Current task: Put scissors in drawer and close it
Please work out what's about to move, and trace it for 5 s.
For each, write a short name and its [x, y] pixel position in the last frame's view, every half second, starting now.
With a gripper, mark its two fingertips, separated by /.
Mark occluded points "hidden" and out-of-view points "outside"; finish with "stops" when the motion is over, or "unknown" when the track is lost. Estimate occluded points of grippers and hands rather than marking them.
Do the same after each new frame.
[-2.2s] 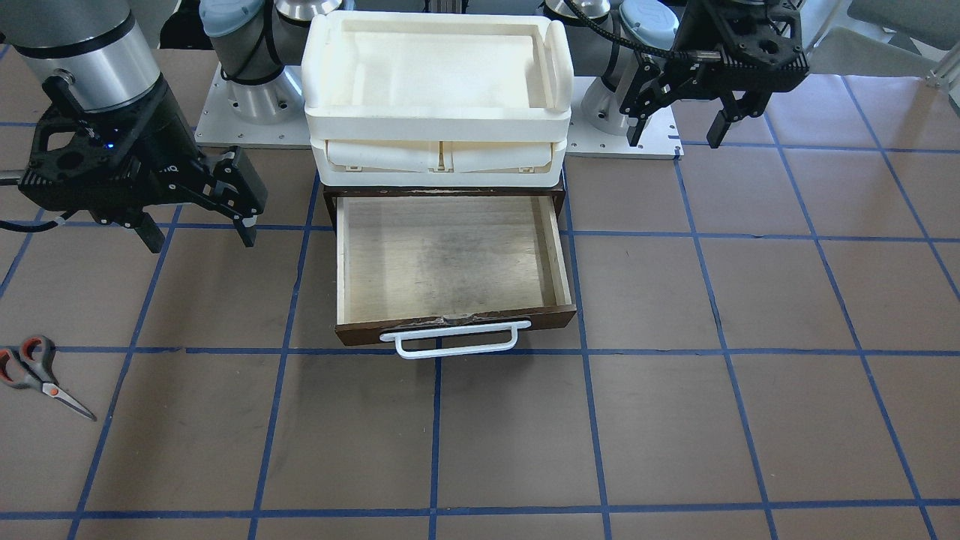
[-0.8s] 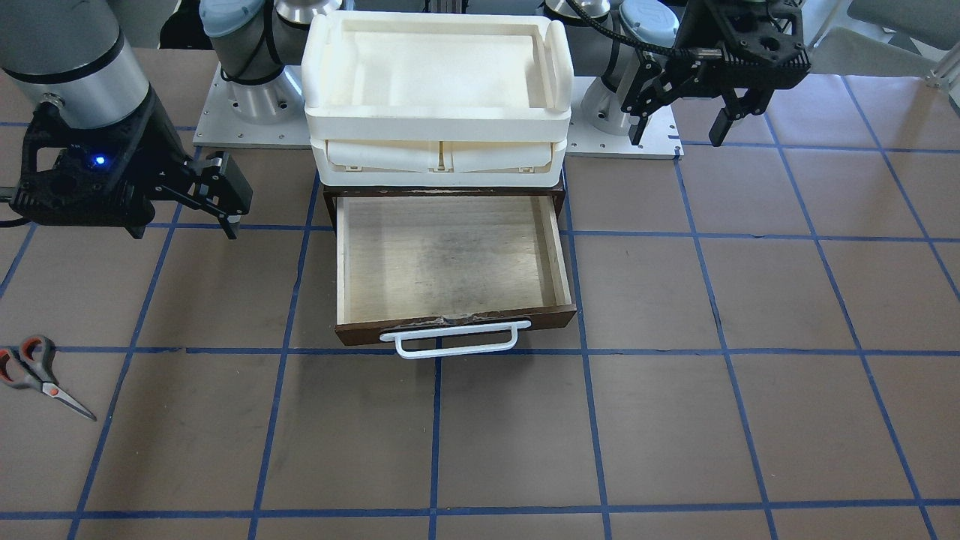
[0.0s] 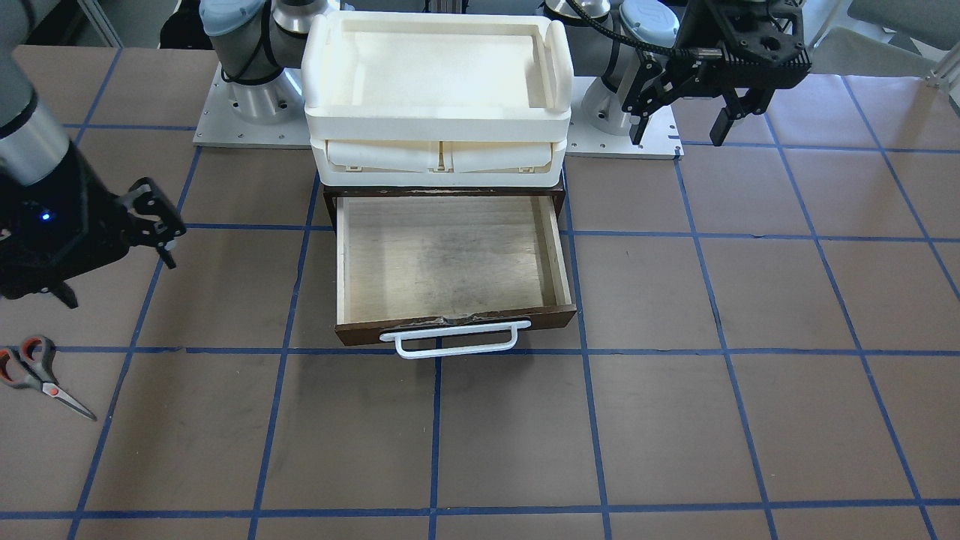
orange and grey scissors: [42, 376] [42, 376] [42, 376] [42, 377] [42, 378] [42, 379] [32, 380] [66, 370] [208, 331] [324, 299] [391, 280]
left gripper: [74, 306]/[171, 267] [50, 334]/[113, 307] [27, 362]/[54, 348] [25, 376]/[43, 363] [30, 384]/[47, 370] [34, 393]/[51, 378] [21, 390]/[36, 375] [53, 378]/[66, 363] [196, 343]/[205, 329] [314, 313]/[319, 299] [386, 292]/[388, 277]

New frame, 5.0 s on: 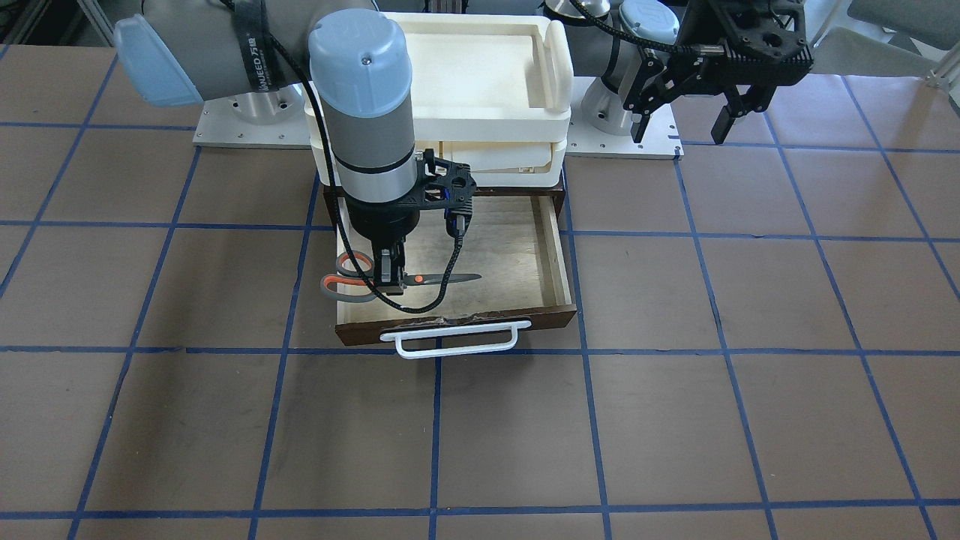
orange and grey scissors: [394, 279] [416, 271] [429, 267] [436, 266] [440, 263] stops
left gripper: [390, 291]/[391, 276] [415, 283]/[415, 268] [430, 279]/[430, 264] [440, 278]/[440, 261] [445, 276]/[445, 260] [449, 274]/[449, 257] [449, 275]/[449, 255] [452, 286]/[450, 252] [374, 282]/[387, 255] [296, 277]/[324, 259] [219, 272]/[261, 262]
right gripper: [636, 143]/[717, 144] [635, 144]/[715, 145] [635, 145]/[715, 146] [636, 147]/[715, 147] [635, 149]/[714, 151] [637, 153]/[715, 154] [636, 156]/[716, 157] [636, 154]/[717, 155] [623, 184]/[704, 183] [609, 215]/[690, 212] [596, 246]/[677, 240]

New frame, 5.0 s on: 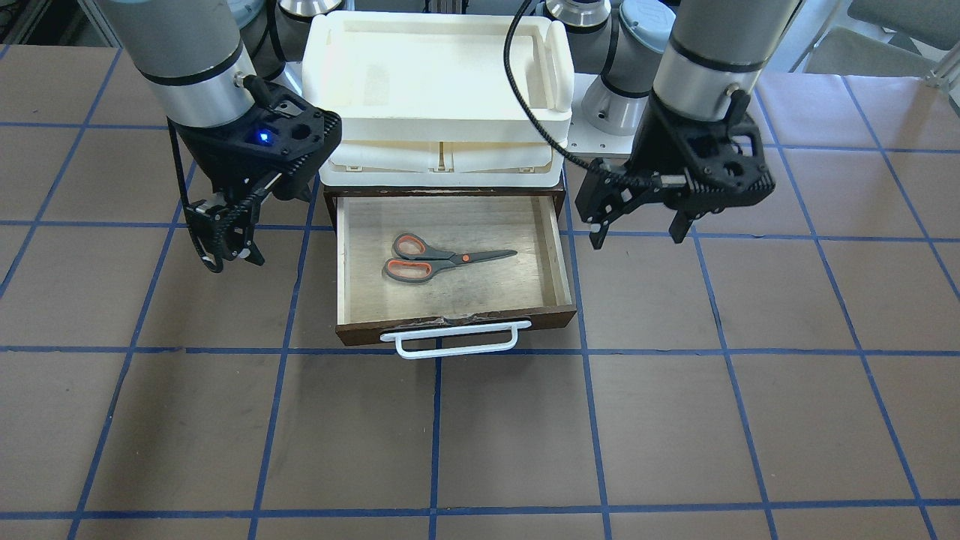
left gripper: [214, 272]/[258, 262] [200, 257]/[260, 249] [186, 243]/[262, 235] [172, 229]/[264, 221] [168, 218]/[259, 218] stops
right gripper: [595, 247]/[677, 241] [547, 295]/[632, 291] [499, 342]/[588, 340] [450, 390]/[543, 389] [432, 394]/[526, 394] [426, 383]/[521, 383] [423, 381]/[519, 381] [422, 385]/[516, 385] [421, 379]/[514, 379] [420, 374]/[512, 374] [419, 365]/[509, 365]

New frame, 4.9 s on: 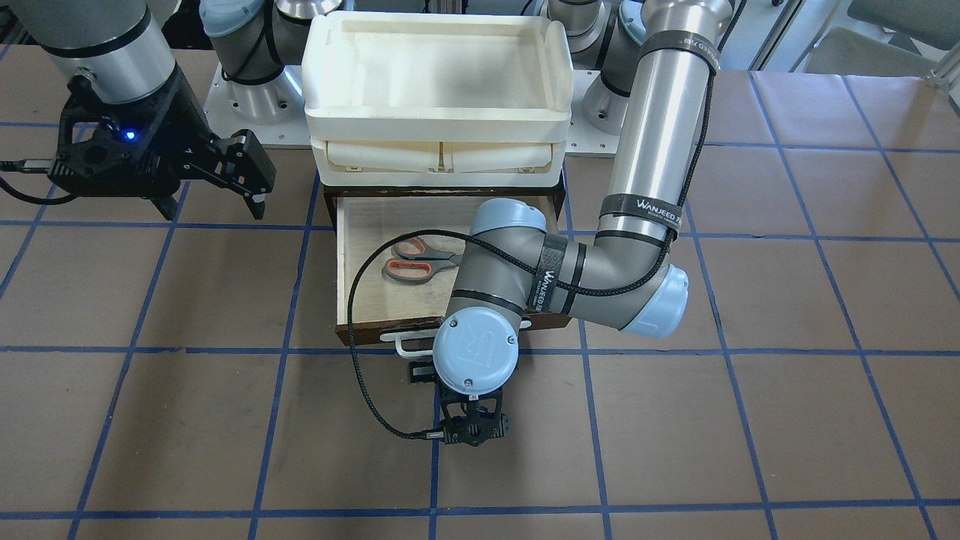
orange and grey scissors: [442, 258] [442, 248] [441, 238] [441, 225] [440, 210] [439, 198] hidden hidden hidden hidden hidden
wooden drawer with white handle: [451, 270] [450, 259] [449, 249] [448, 237] [447, 224] [445, 213] [445, 208] [444, 202] stops
right gripper: [420, 369]/[510, 369] [413, 350]/[506, 350] [407, 331]/[502, 331] [403, 311]/[499, 311] [403, 289]/[498, 289] [401, 270]/[496, 270] [398, 259]/[492, 259] [394, 248]/[488, 248] [391, 241]/[485, 241] [393, 256]/[487, 256] [434, 265]/[529, 265]

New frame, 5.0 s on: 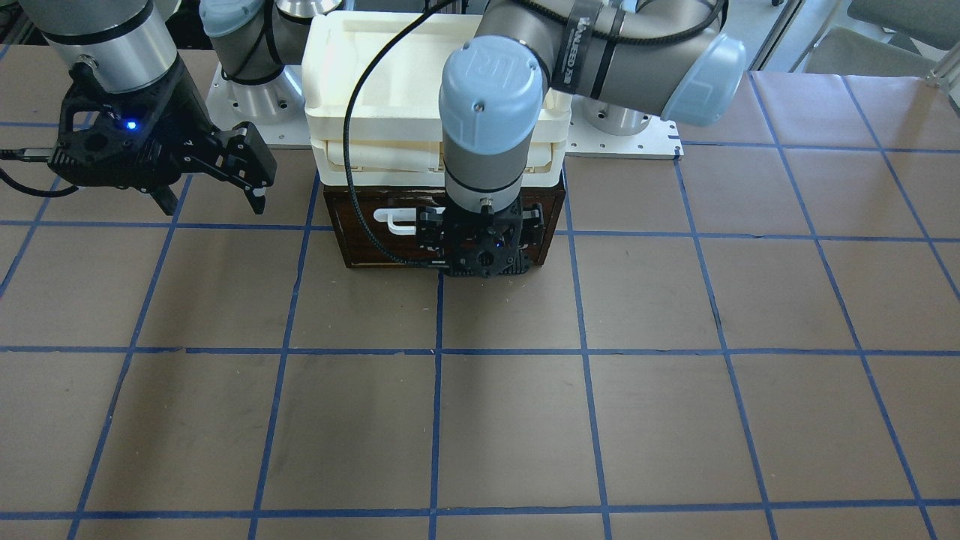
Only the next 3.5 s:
right gripper: [437, 266]/[531, 266] [454, 197]/[536, 197] [511, 168]/[592, 161] [558, 160]/[642, 158] [591, 162]/[679, 167] [609, 176]/[697, 181] [624, 187]/[712, 193] [620, 185]/[705, 187]

